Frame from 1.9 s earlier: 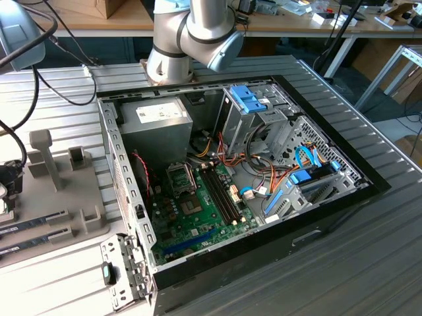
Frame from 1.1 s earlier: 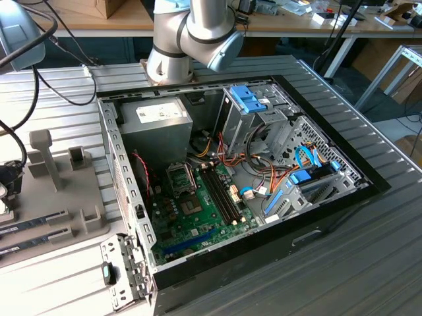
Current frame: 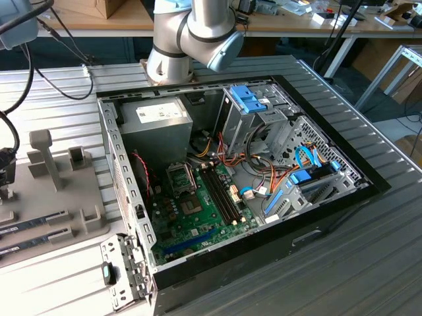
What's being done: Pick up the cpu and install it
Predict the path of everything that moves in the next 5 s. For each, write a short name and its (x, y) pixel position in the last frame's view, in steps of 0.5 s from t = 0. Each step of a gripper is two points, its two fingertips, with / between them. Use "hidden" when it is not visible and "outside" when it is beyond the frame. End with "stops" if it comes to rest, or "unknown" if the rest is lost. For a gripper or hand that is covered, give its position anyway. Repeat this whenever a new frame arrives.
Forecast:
gripper: (1, 196)/outside outside outside outside outside outside outside outside outside outside outside

